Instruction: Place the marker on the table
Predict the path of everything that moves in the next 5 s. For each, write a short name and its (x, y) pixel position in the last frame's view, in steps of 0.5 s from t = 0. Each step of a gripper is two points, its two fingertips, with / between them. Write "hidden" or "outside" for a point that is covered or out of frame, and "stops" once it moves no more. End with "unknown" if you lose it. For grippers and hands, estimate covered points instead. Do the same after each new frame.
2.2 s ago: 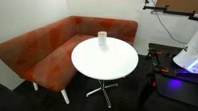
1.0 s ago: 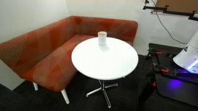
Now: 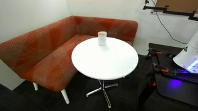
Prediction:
gripper: outside outside outside outside (115, 4)/(105, 5) (110, 15)/(101, 15) (110, 20)/(101, 21) (109, 23)/(101, 24) (108, 25)/(100, 27) (106, 28)/(100, 30) (106, 30)/(100, 31)

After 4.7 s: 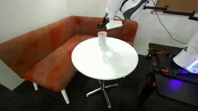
gripper: (106, 29)/(100, 31) (106, 30)/(100, 32) (105, 31)/(100, 32) (103, 32)/(99, 33) (103, 32)/(99, 33) (102, 33)/(98, 34) (101, 34)/(99, 35) (102, 34)/(99, 35) (102, 33)/(100, 35) (102, 31)/(100, 32) (102, 30)/(100, 32)

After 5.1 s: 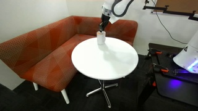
orange marker: (101, 38) (101, 38) (101, 38) (101, 38) (101, 38) (101, 38) hidden hidden hidden (101, 37) (102, 34)
gripper: (103, 30)/(101, 32) (104, 30)/(102, 32) (104, 31)/(102, 33) (103, 30)/(101, 32) (102, 31)/(100, 32) (101, 32)/(99, 34) (100, 33)/(99, 35) (100, 34)/(99, 35) (100, 34)/(99, 35) (100, 32)/(99, 33) (102, 28)/(101, 29)

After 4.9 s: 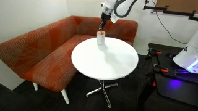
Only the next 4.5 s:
orange marker: (102, 35) (103, 26) (102, 21) (100, 26) (100, 31) (104, 37) (104, 41) (103, 46) (103, 51) (101, 57)
gripper: (101, 29)/(101, 30) (103, 21)/(102, 22) (102, 14)/(101, 15) (100, 20)/(99, 21) (100, 25)/(99, 26) (104, 29)/(102, 30) (102, 33)/(100, 34) (101, 41)/(99, 42) (101, 44)/(99, 45) (103, 43)/(96, 47)

